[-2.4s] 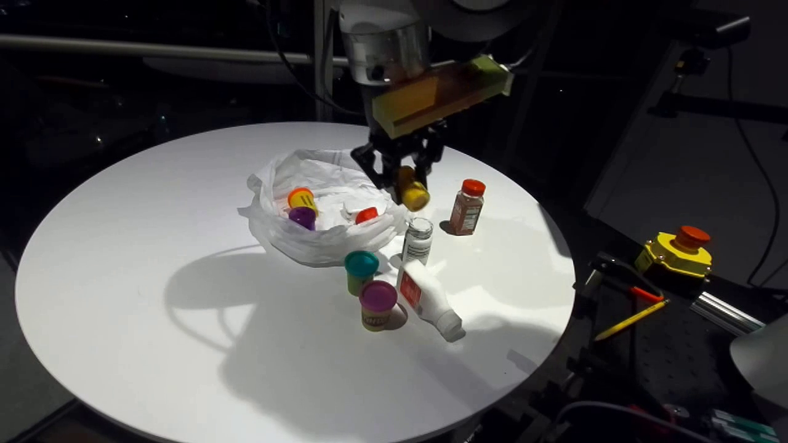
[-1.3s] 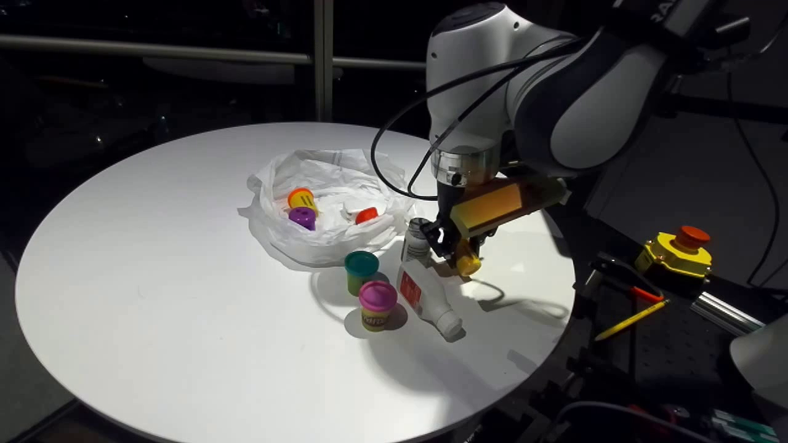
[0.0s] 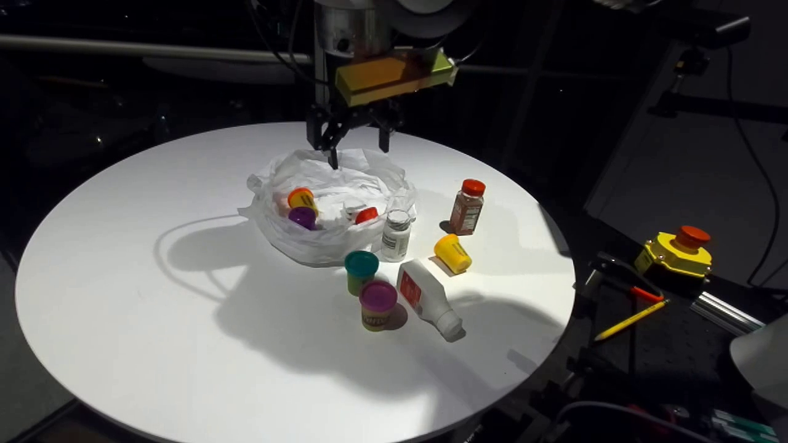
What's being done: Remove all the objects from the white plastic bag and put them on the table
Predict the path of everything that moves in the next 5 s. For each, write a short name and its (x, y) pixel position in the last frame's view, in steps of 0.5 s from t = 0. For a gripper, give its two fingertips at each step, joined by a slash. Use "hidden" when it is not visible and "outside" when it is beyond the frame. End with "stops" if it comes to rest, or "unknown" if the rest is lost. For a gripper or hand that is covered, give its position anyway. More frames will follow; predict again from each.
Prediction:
yellow tub with orange lid: (303, 203) (303, 203) (303, 203) (305, 197) (339, 165) (373, 139) (414, 187) (434, 208) (430, 205) (427, 213) (426, 214)
gripper: (382, 149)/(336, 165) (348, 193)/(305, 202) (320, 197)/(284, 202) (315, 196)/(291, 199) (328, 155)/(302, 157) (386, 132)/(359, 136) (431, 181)/(407, 186) (439, 206)/(416, 209) (437, 196)/(410, 200) (427, 160)/(385, 160) (380, 144)/(330, 141)

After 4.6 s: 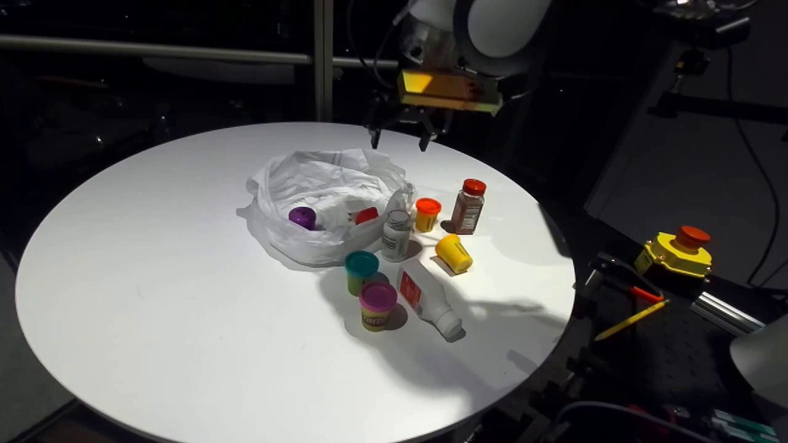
purple play-dough tub: (302, 221) (302, 221) (302, 221) (302, 221) (302, 221) (302, 220) (303, 213) (317, 178) (341, 179) (334, 202) (327, 206)
white plastic bag: (330, 207) (330, 207) (330, 207) (330, 207) (330, 207) (331, 207) (332, 204) (338, 189) (347, 190) (346, 201) (343, 203)
gripper: (420, 148)/(376, 147) (373, 154)/(322, 151) (338, 204)/(291, 203) (319, 213)/(270, 210) (317, 220)/(267, 216) (320, 232)/(274, 227) (315, 228)/(289, 223) (330, 182)/(304, 176) (355, 188)/(331, 186) (342, 206)/(318, 205) (347, 208)/(303, 211)

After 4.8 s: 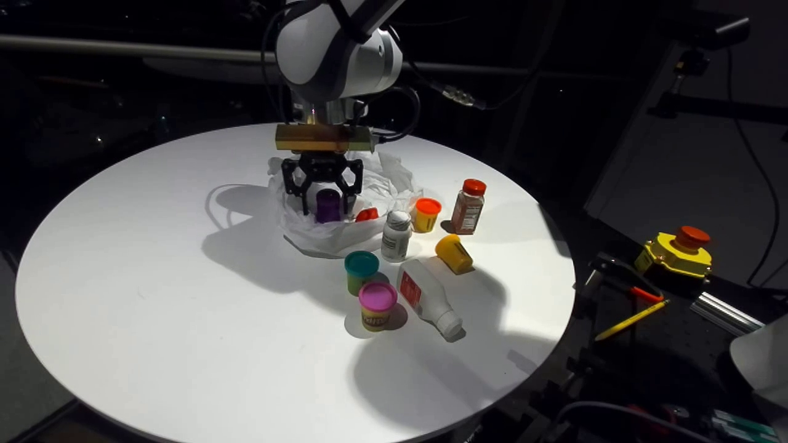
purple play-dough tub: (327, 206) (327, 206) (327, 206) (327, 206) (334, 186) (345, 156) (366, 131) (407, 146) (419, 174) (418, 183) (417, 185)
gripper: (345, 211)/(309, 212) (342, 202)/(297, 203) (342, 195)/(298, 192) (349, 199)/(305, 193) (338, 205)/(313, 202) (336, 188)/(312, 183) (381, 125)/(357, 118) (422, 148)/(401, 142) (429, 179)/(410, 171) (434, 180)/(406, 167) (417, 144)/(378, 130)

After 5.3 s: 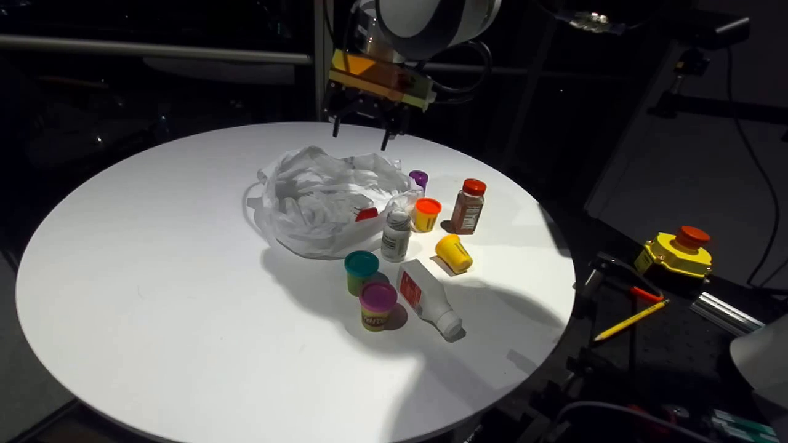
small white container: (355, 207) (355, 207) (356, 206) (360, 205) (359, 204) (358, 203) (357, 202) (358, 201) (357, 173) (379, 148) (416, 169)
gripper: (381, 147)/(337, 135) (366, 192)/(323, 185) (367, 203)/(326, 198) (368, 186)/(326, 180) (374, 198)/(332, 193) (379, 202)/(338, 196) (381, 200)/(343, 193) (369, 206)/(347, 202) (370, 180)/(348, 175) (385, 139)/(360, 134) (444, 176)/(416, 171)

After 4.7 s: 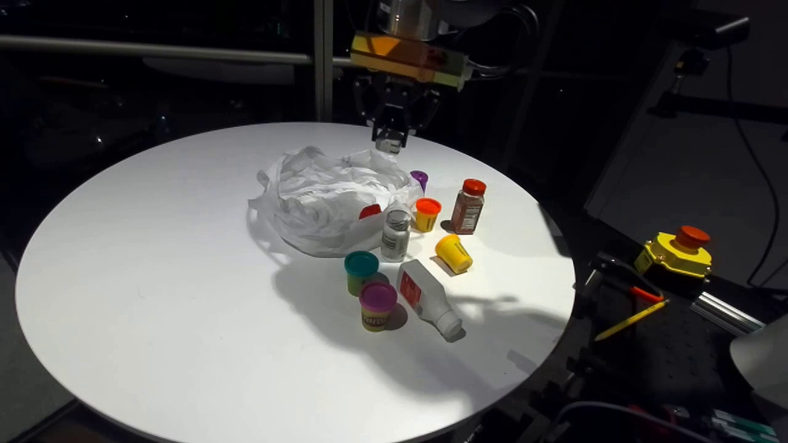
small white container: (389, 141) (429, 183) (469, 224) (480, 243) (473, 246) stops
gripper: (403, 144)/(377, 139) (463, 198)/(434, 193) (495, 237)/(466, 232) (497, 247)/(470, 241) (490, 232)/(452, 224) (455, 186)/(406, 179) (392, 164)/(346, 159) (370, 198)/(327, 197) (372, 197)/(331, 197) (378, 205)/(336, 206) (383, 215)/(341, 217)

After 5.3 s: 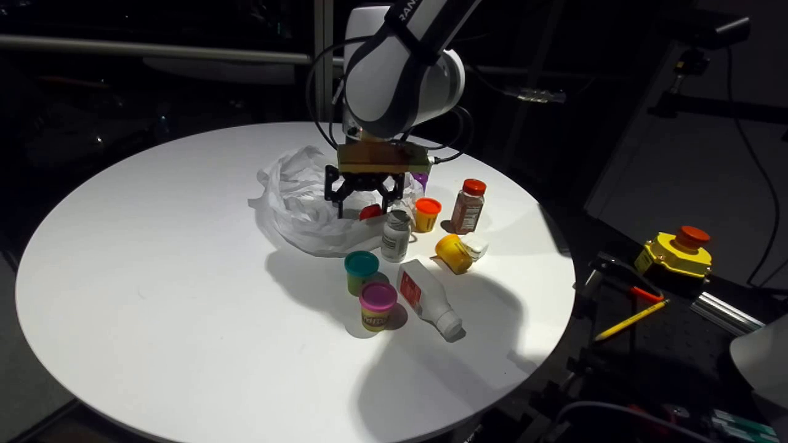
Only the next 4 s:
red toy strawberry: (371, 215) (364, 215) (357, 187) (364, 174) (402, 208) (428, 251) (428, 260) stops
gripper: (382, 215)/(342, 216) (374, 219)/(352, 220) (368, 190)/(344, 187) (374, 177)/(348, 173) (416, 211)/(387, 209) (442, 256)/(413, 255) (441, 264)/(414, 263) (447, 240)/(401, 241) (471, 141)/(414, 151)

